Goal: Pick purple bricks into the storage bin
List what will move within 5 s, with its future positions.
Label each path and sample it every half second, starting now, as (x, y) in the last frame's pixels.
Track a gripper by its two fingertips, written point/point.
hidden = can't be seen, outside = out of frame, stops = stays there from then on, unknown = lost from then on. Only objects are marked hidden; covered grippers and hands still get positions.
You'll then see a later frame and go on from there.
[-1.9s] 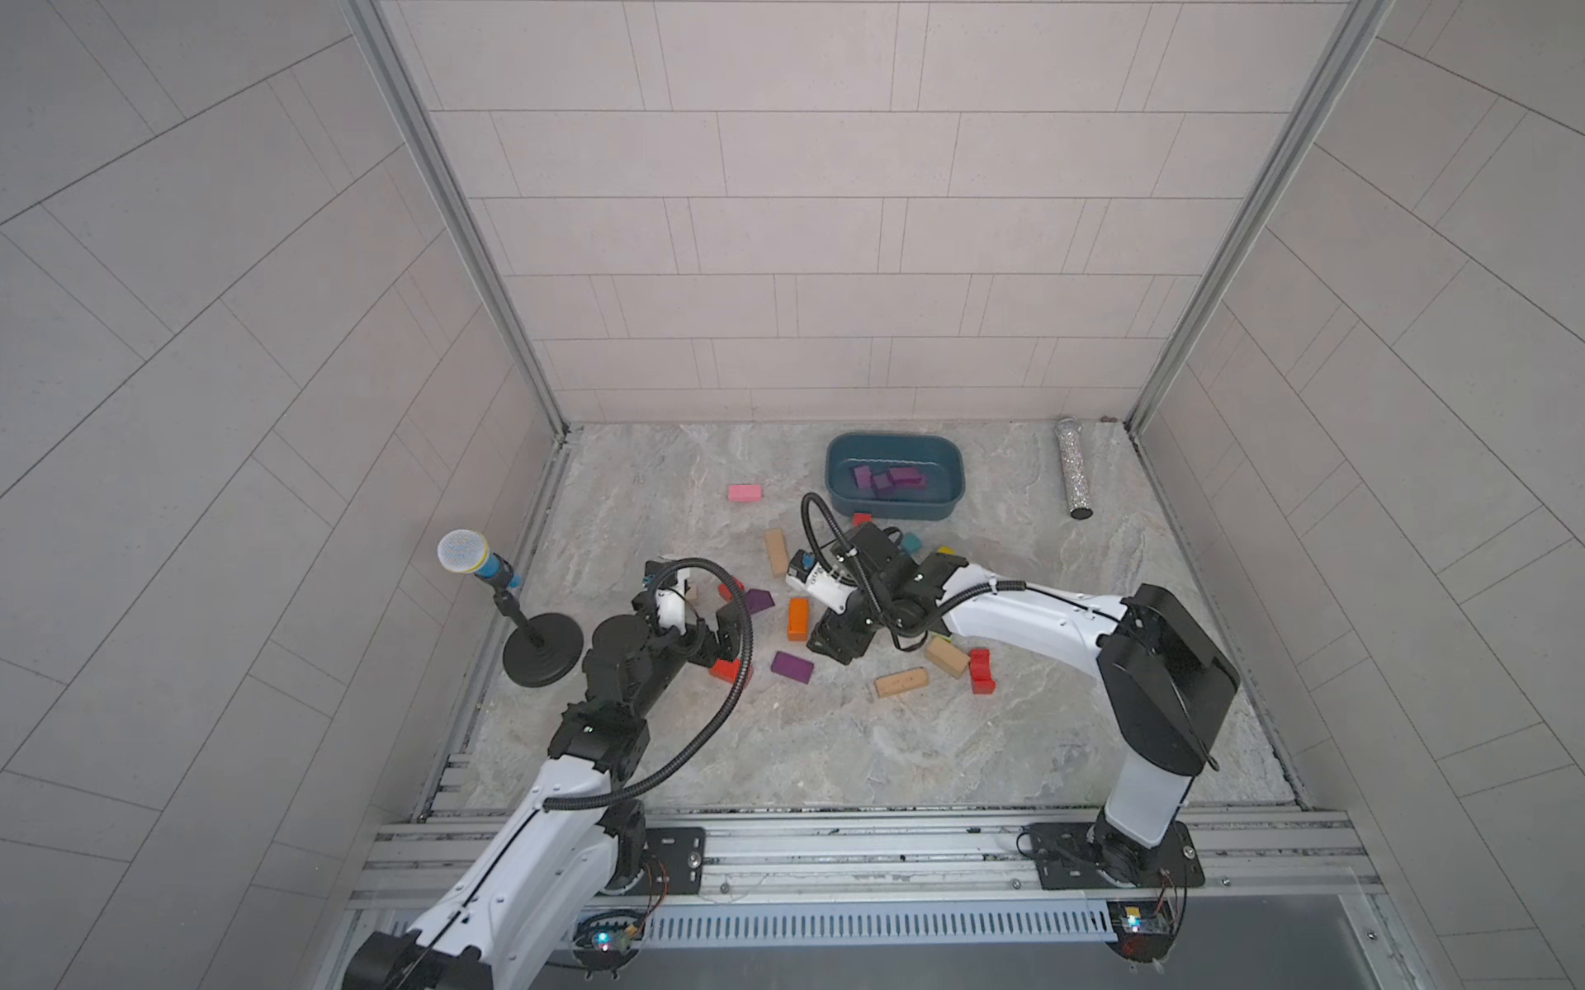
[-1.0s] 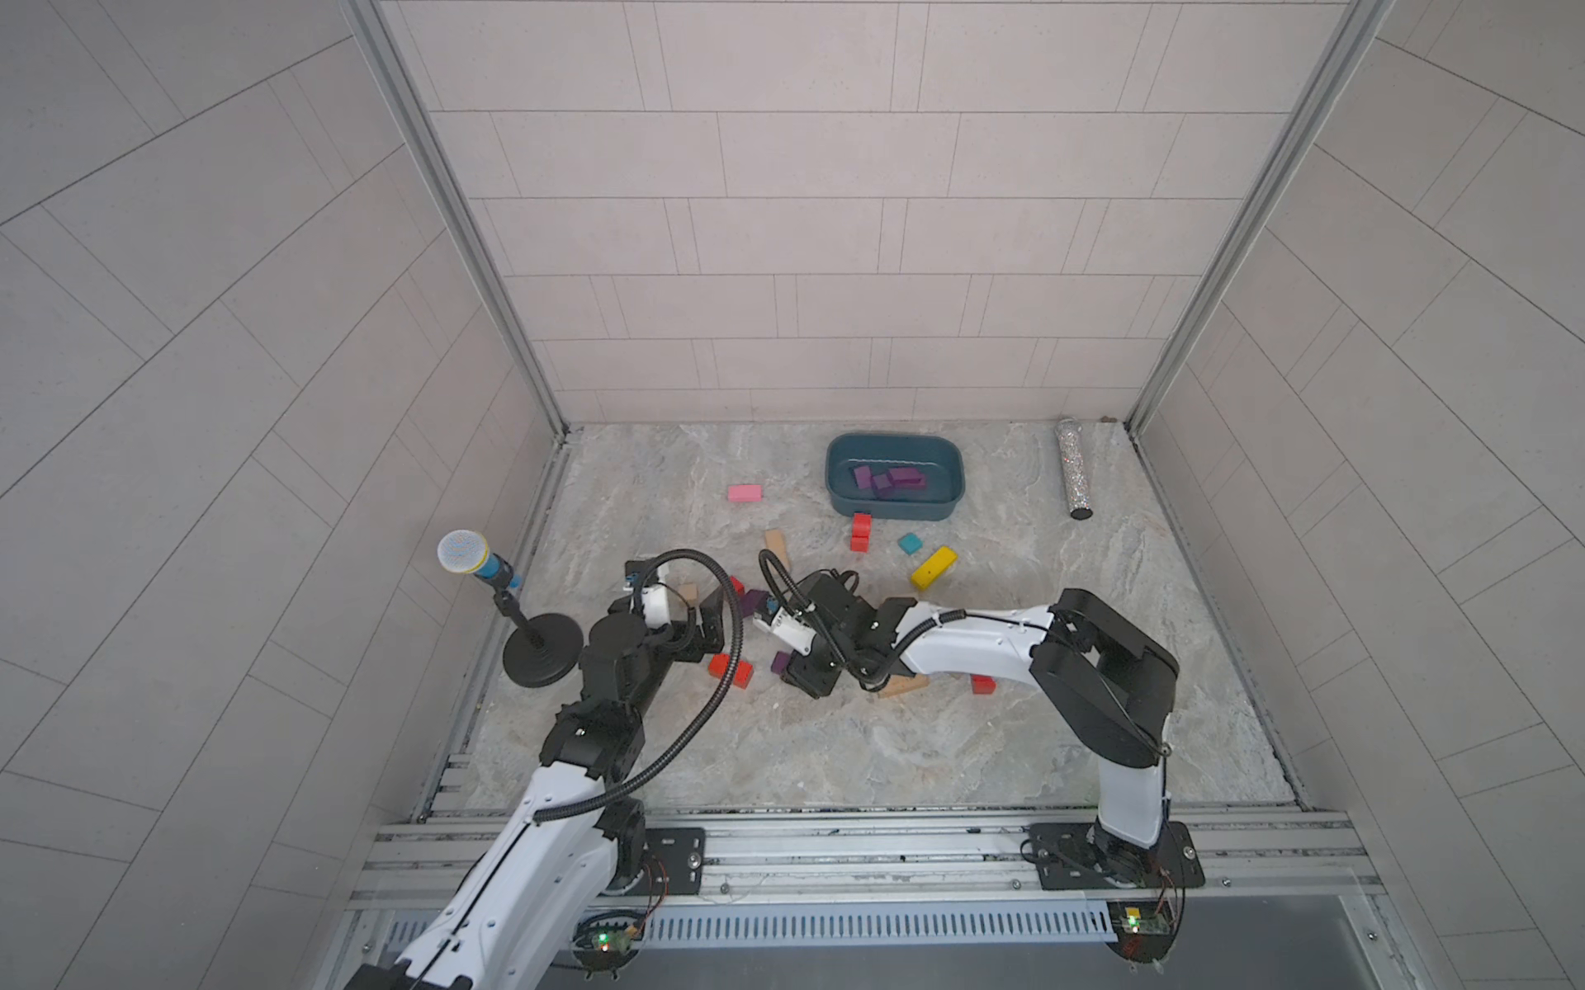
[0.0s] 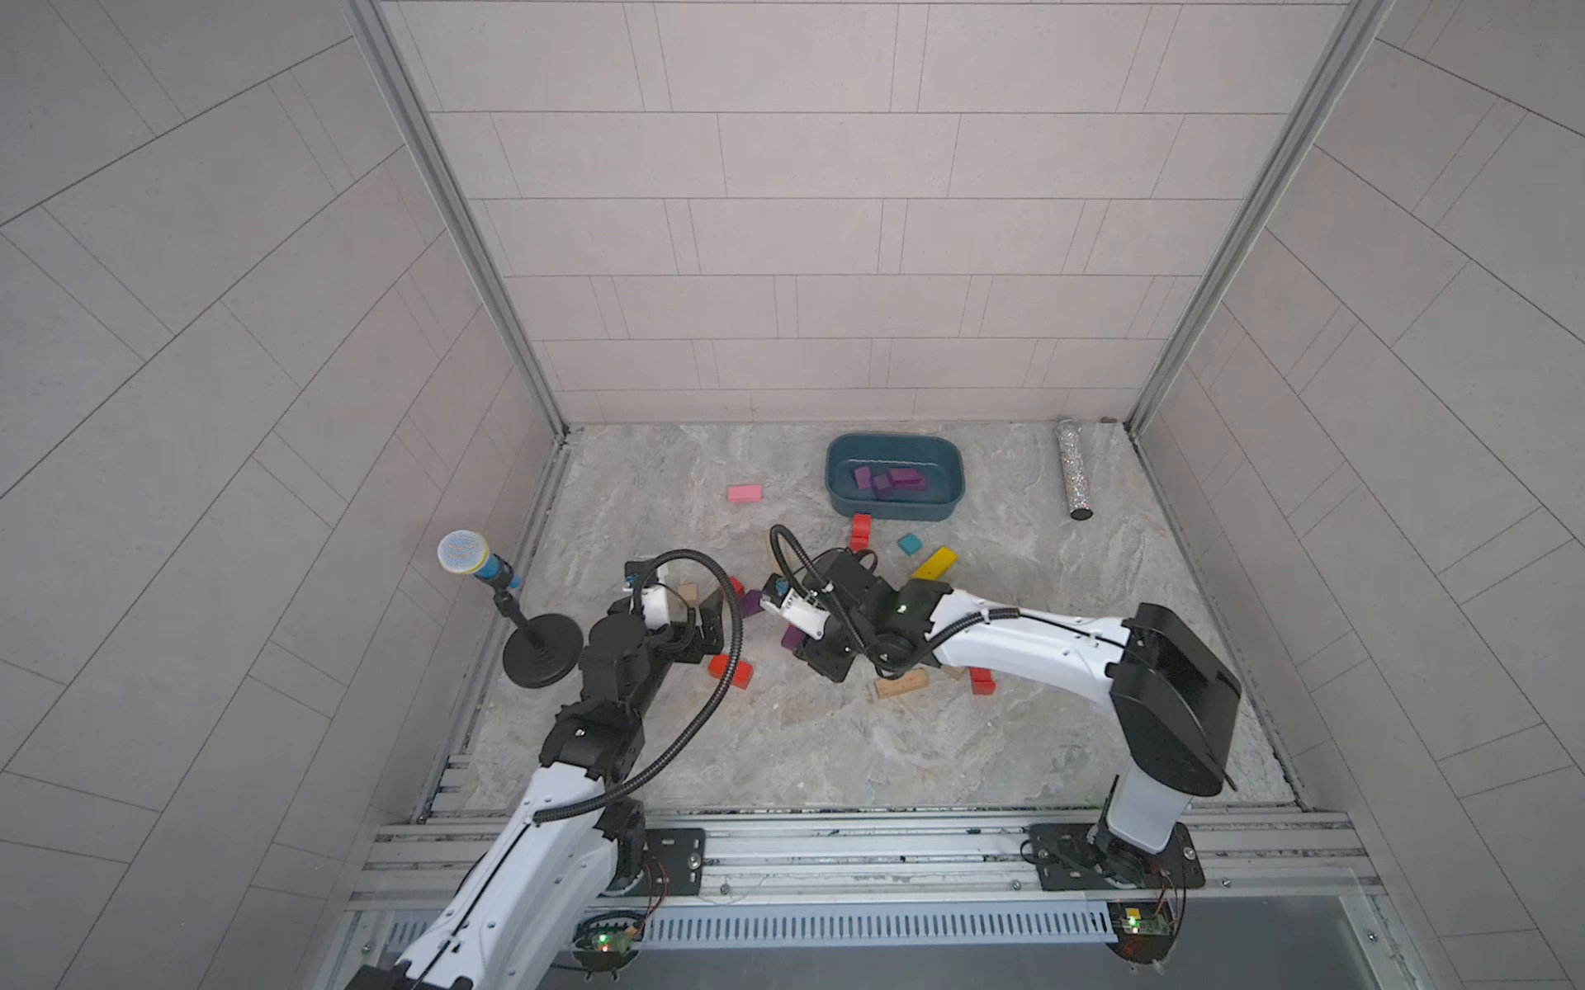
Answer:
purple rectangular brick: (802, 641) (867, 465) (911, 468) hidden (926, 495) stops
right gripper: (797, 653)/(810, 634) (864, 480)/(877, 460) (899, 470)/(916, 458) (924, 495)/(934, 480) (924, 500)/(934, 484) (899, 493)/(912, 475) (833, 519)/(850, 498) (783, 581)/(799, 559) (765, 599)/(778, 575) (748, 616)/(758, 592) (750, 616)/(756, 592)

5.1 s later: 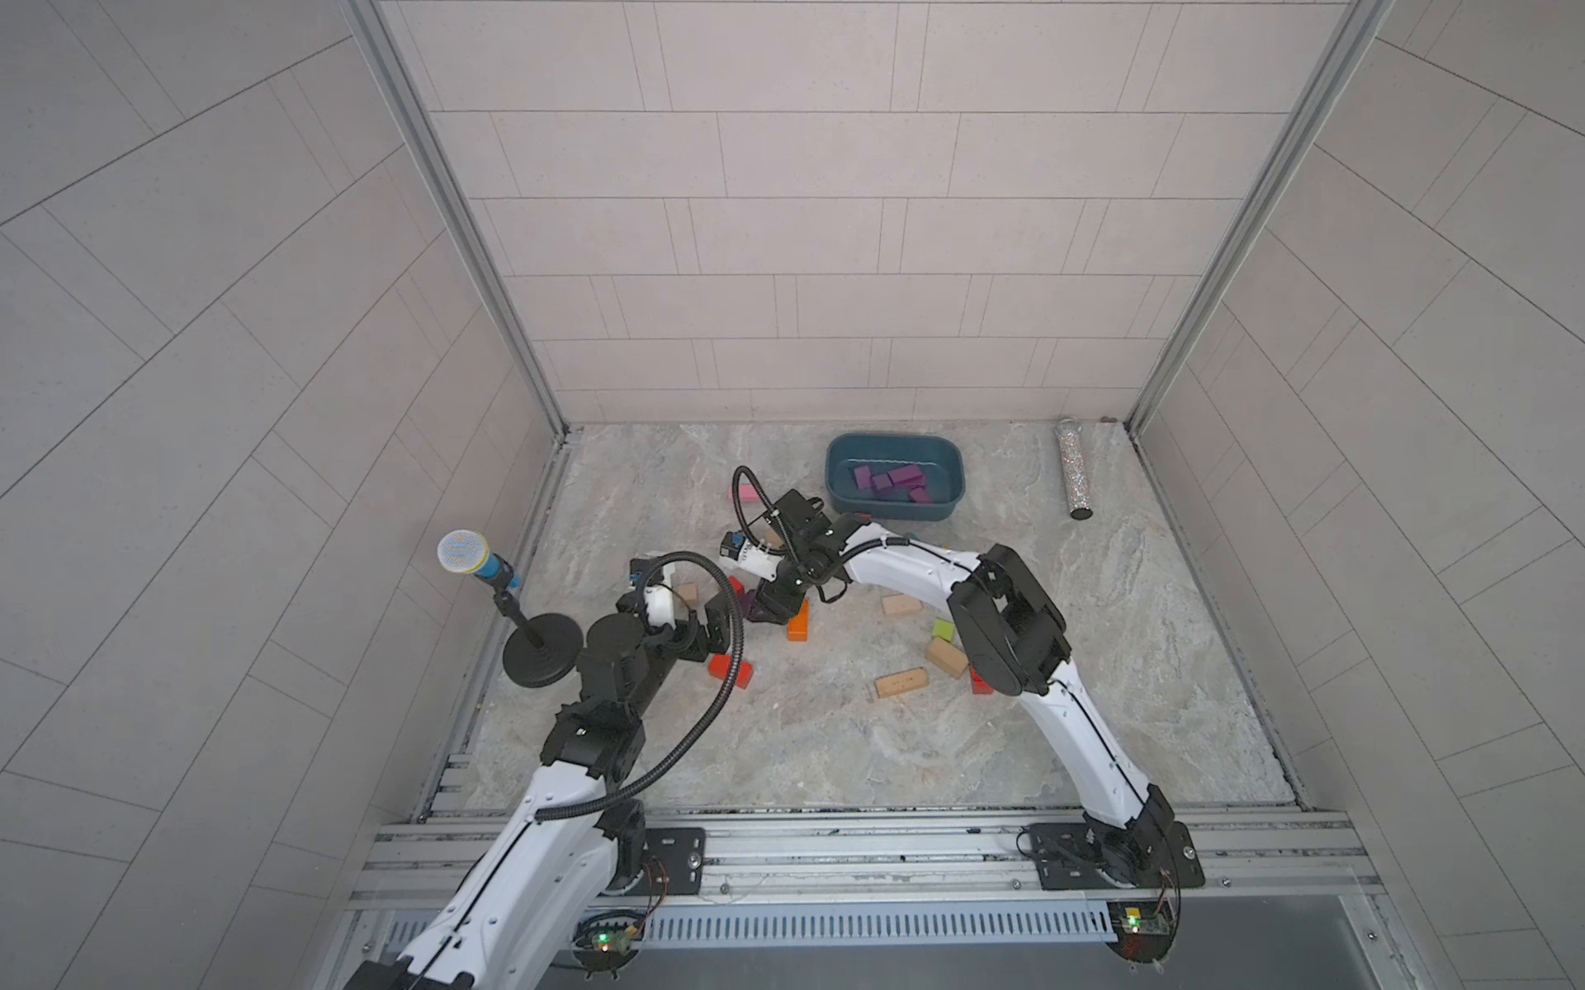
dark purple brick: (753, 604) (753, 604) (753, 604) hidden hidden hidden hidden (892, 493) stops
left gripper: (674, 589)/(721, 601) (674, 589)/(721, 601) (674, 589)/(721, 601) (674, 589)/(721, 601) (674, 589)/(721, 601) (674, 589)/(721, 601) (674, 589)/(721, 600) (674, 589)/(721, 599) (674, 586)/(724, 596) (651, 578)/(709, 582) (612, 563)/(680, 557)
right gripper: (750, 616)/(755, 592) (750, 614)/(750, 592) (748, 609)/(750, 589) (753, 611)/(758, 592) (750, 587)/(760, 569) (796, 557)/(807, 540) (841, 527)/(853, 512) (887, 497)/(899, 483) (890, 504)/(902, 489) (931, 535)/(940, 511) (1006, 584)/(1012, 548)

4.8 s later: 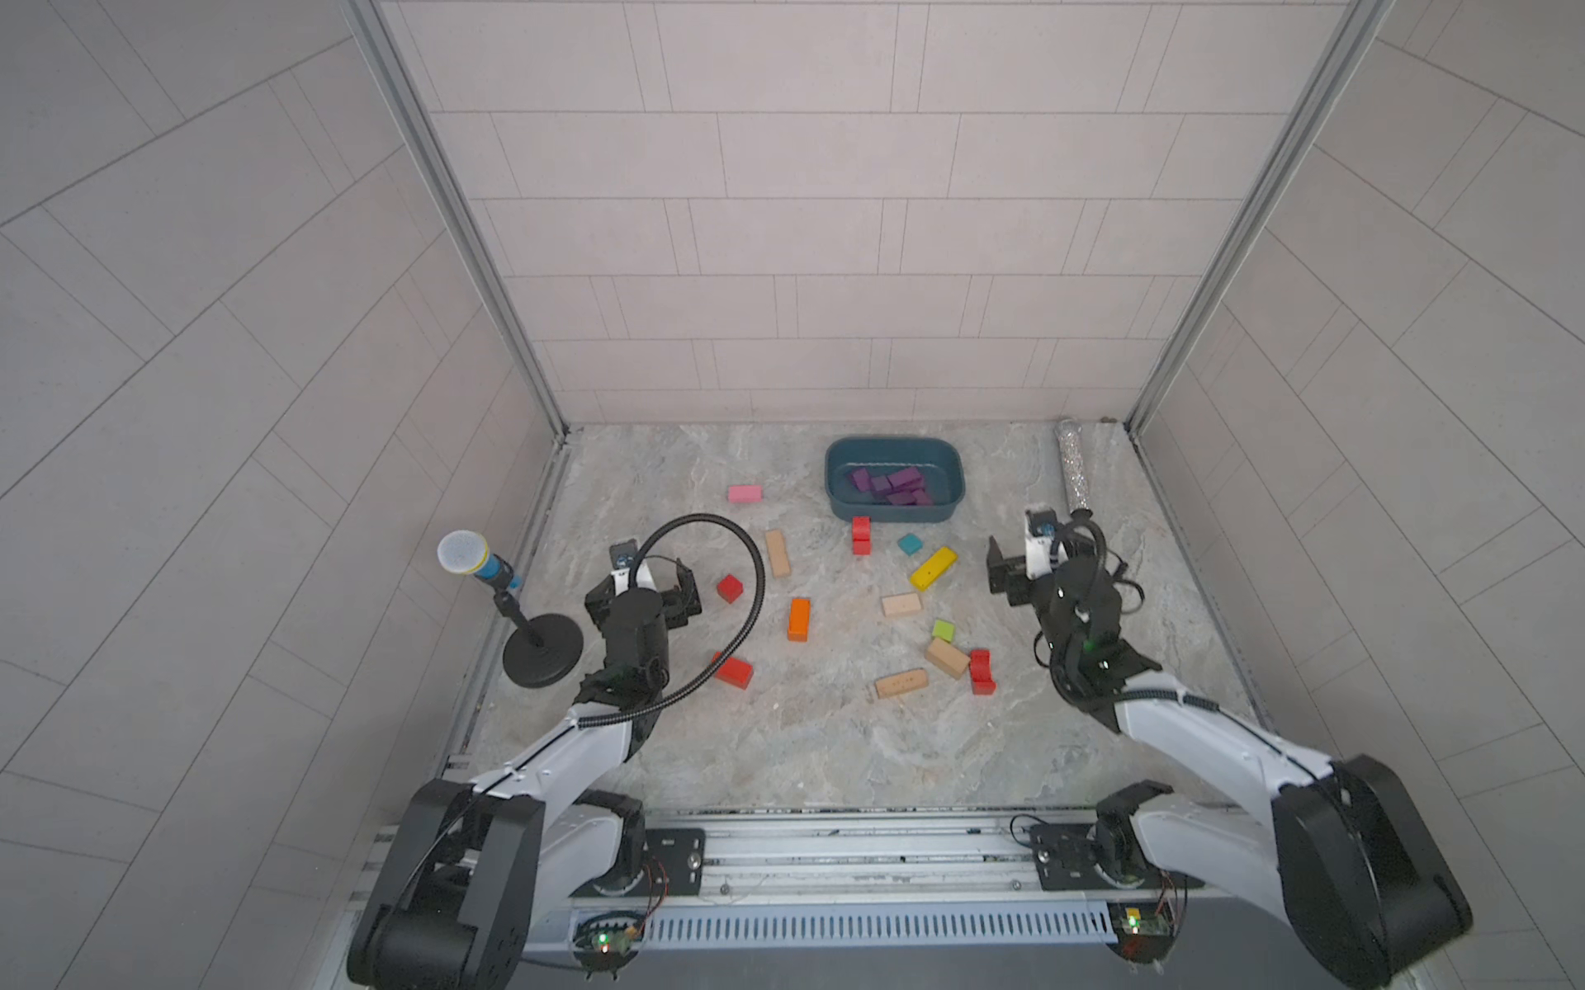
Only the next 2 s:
right gripper: (991, 577)/(993, 540) (1030, 594)/(1040, 562) (1023, 588)/(1032, 557) stops

